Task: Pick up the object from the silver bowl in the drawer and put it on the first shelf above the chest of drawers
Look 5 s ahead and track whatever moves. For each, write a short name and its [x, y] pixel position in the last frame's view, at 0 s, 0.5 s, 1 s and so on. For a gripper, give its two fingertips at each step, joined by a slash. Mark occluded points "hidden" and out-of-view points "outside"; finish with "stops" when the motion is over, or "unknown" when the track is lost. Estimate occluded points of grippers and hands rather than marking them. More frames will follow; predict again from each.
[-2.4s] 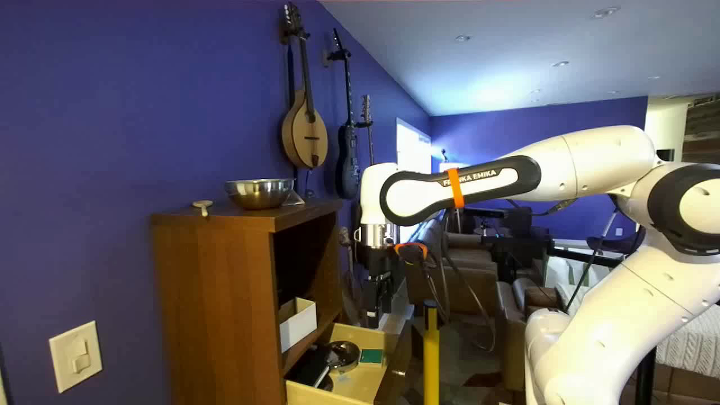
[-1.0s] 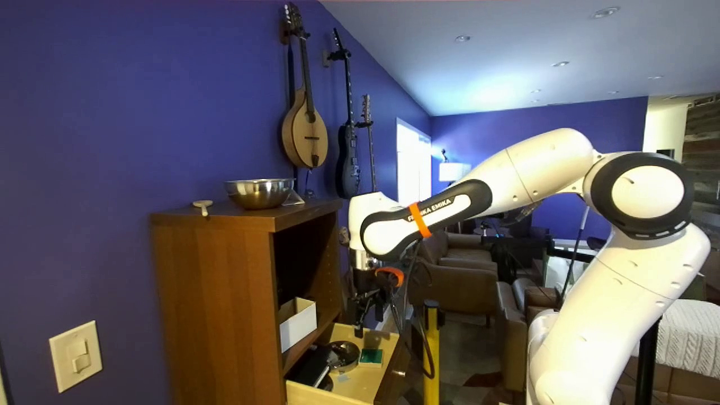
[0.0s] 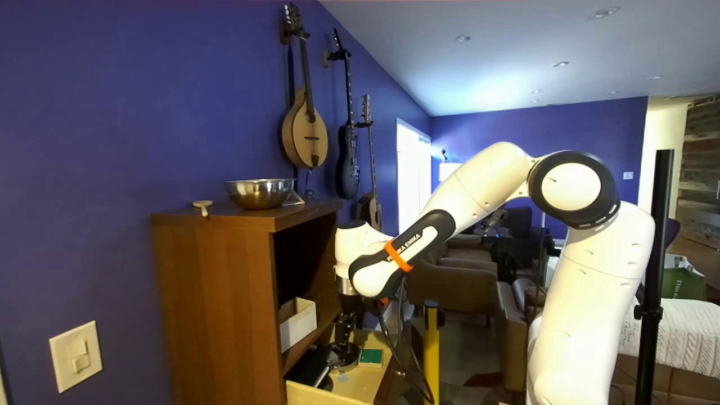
gripper: [360, 328]/[345, 347] [355, 337]/[343, 356] [353, 341]/[342, 362] [343, 341]/[330, 361] [345, 344]/[333, 364] [356, 343]/[344, 362] [355, 346]/[349, 356] [352, 346]/[352, 346] [354, 338]/[348, 344] [354, 339]/[337, 353] [350, 347]/[337, 357]

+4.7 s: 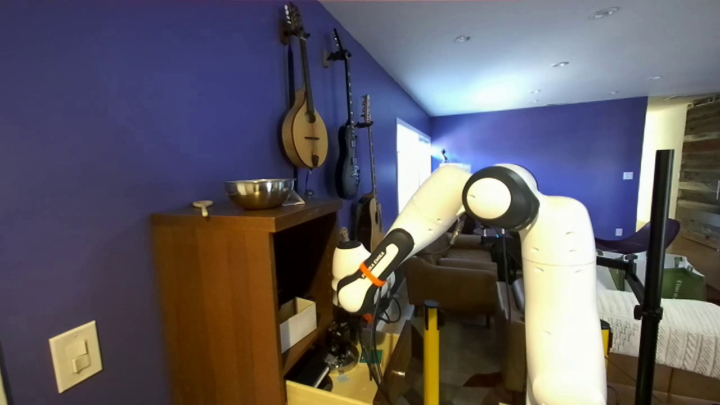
small black object: [341, 354] [341, 354] [341, 354] [339, 355] [337, 356] [336, 356] [335, 354] [345, 330] [352, 315] [328, 304] [318, 309]
gripper: [352, 339]/[335, 353] [350, 347]/[339, 355] [354, 342]/[340, 351] [351, 342]/[339, 350] [349, 344]/[339, 351] [344, 351]/[340, 354] [345, 348]/[341, 350] [355, 331]/[352, 333] [363, 314]/[360, 315] [336, 305]/[332, 306] [327, 313]/[323, 315]

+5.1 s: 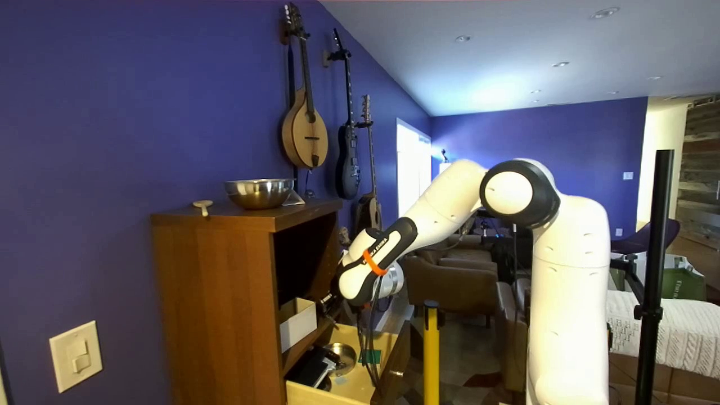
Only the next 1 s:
small black object: [316, 309] [310, 305] [304, 301]
gripper: [326, 311]/[322, 313] [316, 306]/[312, 309] [320, 300]/[306, 309]

